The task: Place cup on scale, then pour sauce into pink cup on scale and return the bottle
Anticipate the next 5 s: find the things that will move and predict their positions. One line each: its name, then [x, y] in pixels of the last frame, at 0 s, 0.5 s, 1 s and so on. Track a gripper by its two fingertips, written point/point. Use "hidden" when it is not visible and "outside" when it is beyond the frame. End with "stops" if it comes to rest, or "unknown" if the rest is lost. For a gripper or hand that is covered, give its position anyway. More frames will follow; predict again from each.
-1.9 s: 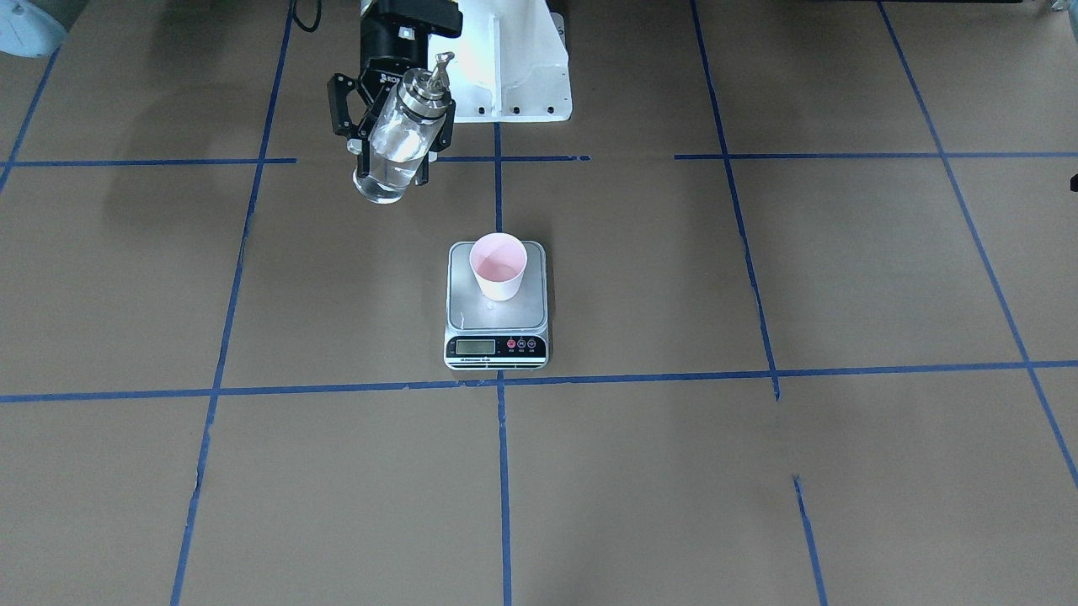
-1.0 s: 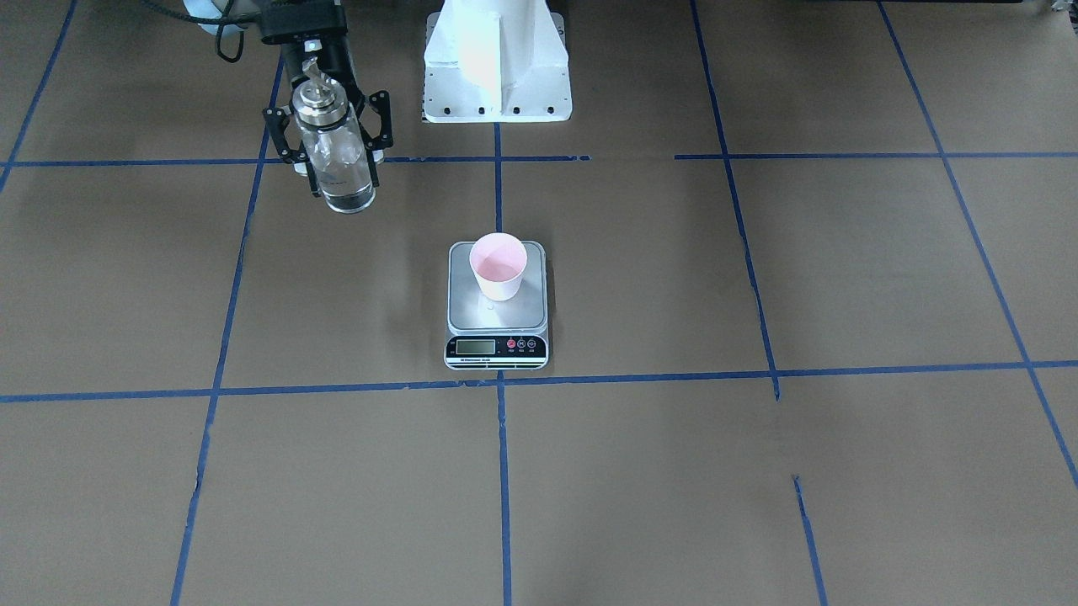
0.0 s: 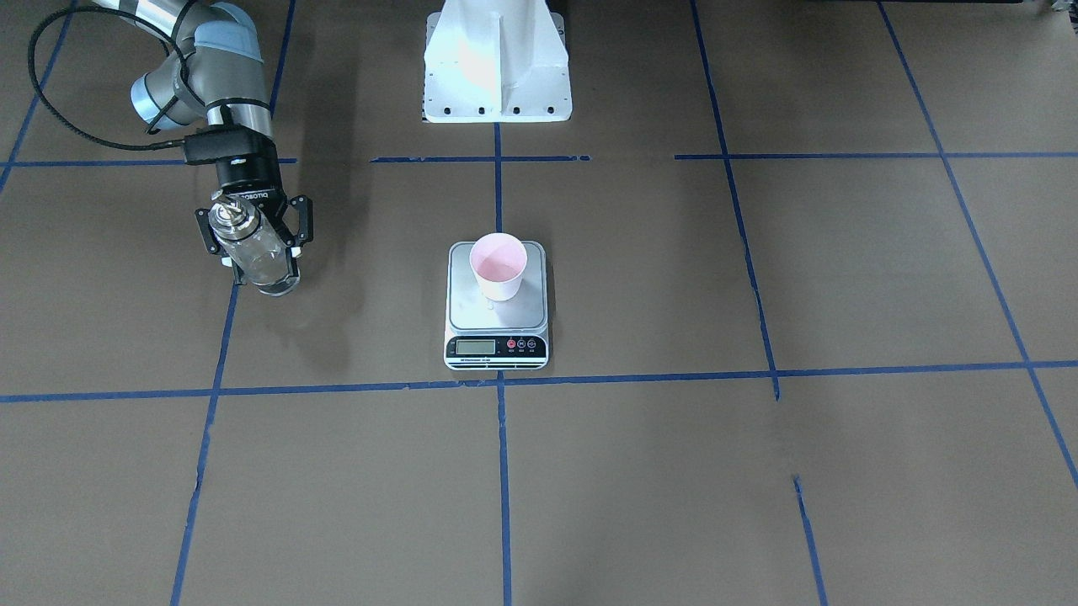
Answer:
clear glass sauce bottle with metal spout: [254, 247] [244, 259] [234, 270] [227, 278] stops
black two-finger gripper: [236, 278]/[293, 271] [228, 288]/[284, 282] [220, 299]/[276, 292] [213, 307]/[269, 300] [208, 309]/[267, 303] [203, 311]/[265, 304] [200, 308]/[267, 300] [196, 301]/[268, 290] [193, 274]/[263, 262] [190, 247]/[258, 234] [178, 226]/[245, 211]

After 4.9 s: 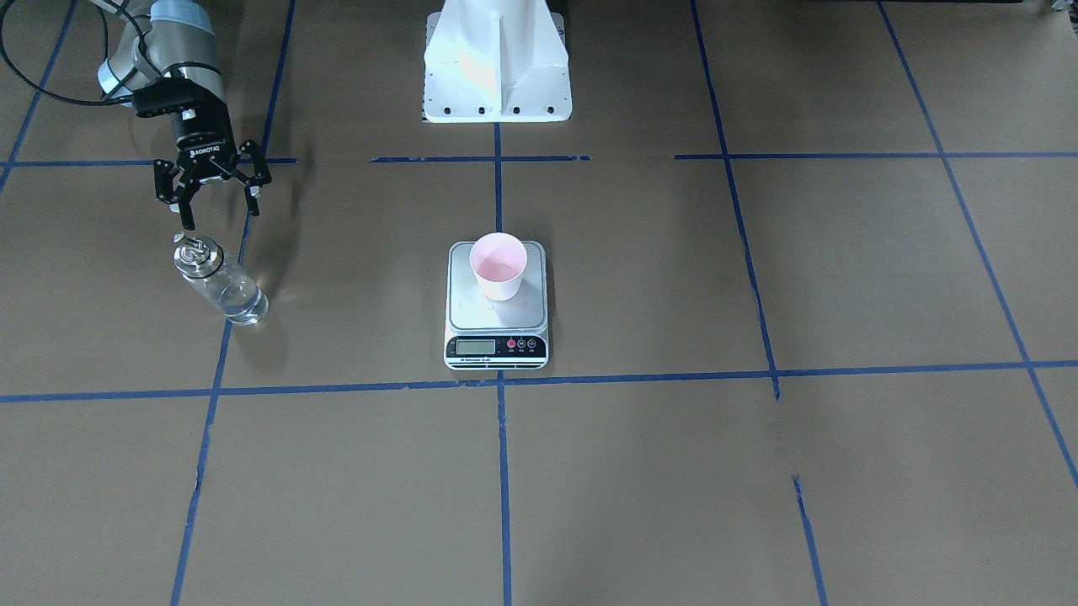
black two-finger gripper: [187, 226]/[254, 212] [147, 226]/[212, 209] [104, 233]/[167, 213] [36, 304]/[104, 290] [0, 343]/[43, 332] [0, 345]/[7, 333] outside outside outside outside outside

